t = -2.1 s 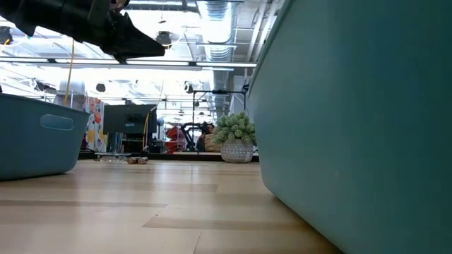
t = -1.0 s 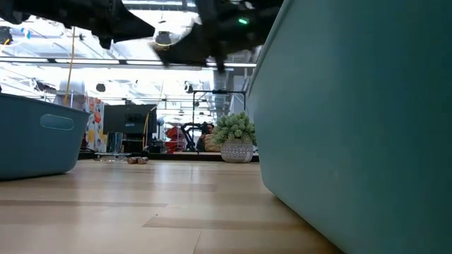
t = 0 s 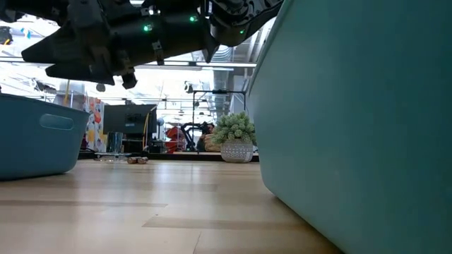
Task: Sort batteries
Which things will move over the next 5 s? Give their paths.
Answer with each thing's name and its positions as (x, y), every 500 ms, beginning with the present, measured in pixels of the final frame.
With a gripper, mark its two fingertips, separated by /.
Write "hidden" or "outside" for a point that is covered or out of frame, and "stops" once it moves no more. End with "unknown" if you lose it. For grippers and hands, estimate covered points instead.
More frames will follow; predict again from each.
blue plastic basket: (34, 136) (34, 136) (34, 136) (34, 136) (34, 136) (34, 136) (34, 136) (34, 133) (32, 120) (31, 115) (32, 124)
robot's left gripper: (148, 31)/(149, 29) (140, 17)/(140, 13) (140, 17)/(139, 14) (144, 1)/outside (1, 23)/outside outside outside outside outside outside outside
robot's right gripper: (27, 44)/(51, 63) (74, 14)/(87, 27) (236, 23)/(237, 27) (313, 38)/(313, 39) (327, 51)/(327, 51) (327, 54)/(327, 54) (327, 48)/(327, 48) stops

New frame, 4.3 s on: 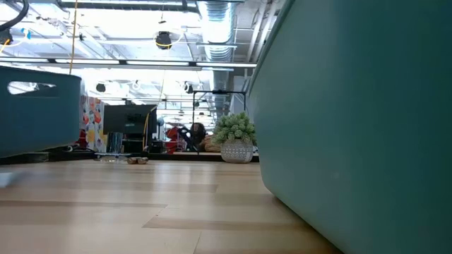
blue plastic basket: (31, 111) (32, 120) (32, 129) (32, 136) stops
robot's left gripper: outside outside outside outside outside (11, 95)/(10, 91) (119, 90)/(127, 88) (153, 105)/(161, 103) (138, 118)/(146, 118) (130, 143)/(138, 144) (128, 147)/(136, 148)
robot's right gripper: (326, 50)/(326, 50) (326, 50)/(326, 50) (326, 50)/(326, 50) (326, 50)/(326, 50) (326, 50)/(326, 50) (326, 50)/(326, 50) (325, 53)/(325, 53) (315, 66)/(315, 66) (287, 67)/(287, 67) (284, 71)/(284, 71) (284, 71)/(284, 71)

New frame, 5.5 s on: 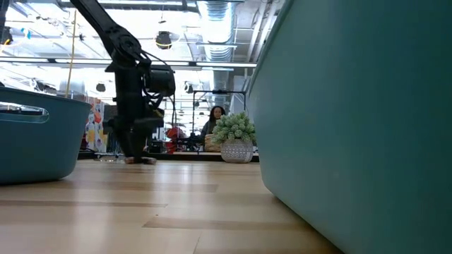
black and copper battery: (132, 161) (131, 161) (131, 161) (135, 128) (127, 76) (87, 53) hidden hidden hidden hidden hidden
black and copper battery: (140, 160) (140, 160) (140, 160) (144, 125) (139, 71) (95, 37) hidden hidden hidden hidden hidden
robot's left gripper: (128, 158)/(136, 159) (126, 159)/(131, 160) (120, 167)/(122, 168) (133, 139)/(135, 139) (138, 77)/(137, 75) (95, 34)/(92, 29) outside (55, 94)/(52, 84) (155, 67)/(158, 61) (186, 89)/(191, 86) (193, 97)/(198, 96)
robot's right gripper: (284, 70)/(284, 70) (284, 70)/(284, 70) (284, 70)/(284, 70) (284, 70)/(284, 70) (284, 70)/(284, 70) (285, 72)/(285, 72) (285, 72)/(285, 72) (285, 72)/(285, 72) (306, 62)/(306, 62) (445, 107)/(437, 113) outside

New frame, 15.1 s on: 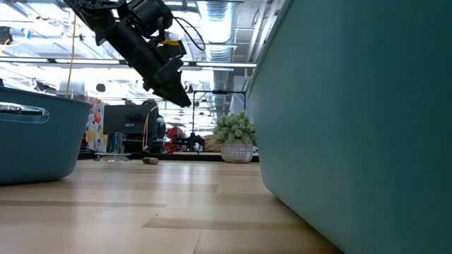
black and copper battery: (150, 161) (150, 161) (150, 161) (150, 161) (150, 161) (150, 161) (150, 161) (150, 161) (150, 161) (152, 157) (154, 152)
black and copper battery: hidden hidden (198, 61) (112, 39) hidden hidden hidden hidden hidden hidden hidden
robot's left gripper: (184, 105)/(189, 104) (177, 78)/(180, 76) (159, 56)/(161, 51) (155, 47)/(156, 41) (153, 51)/(154, 46) (160, 67)/(162, 64) (162, 103)/(164, 104) (160, 132)/(155, 135) (150, 158)/(142, 160) (142, 169)/(140, 169) (151, 142)/(150, 143)
robot's right gripper: outside (352, 113)/(351, 112) (214, 68)/(215, 68) (113, 37)/(114, 37) (26, 57)/(34, 61) (39, 6)/(60, 21) (189, 17)/(194, 25) (276, 25)/(275, 33) (305, 27)/(301, 35) (304, 34)/(301, 41) (304, 39)/(302, 46)

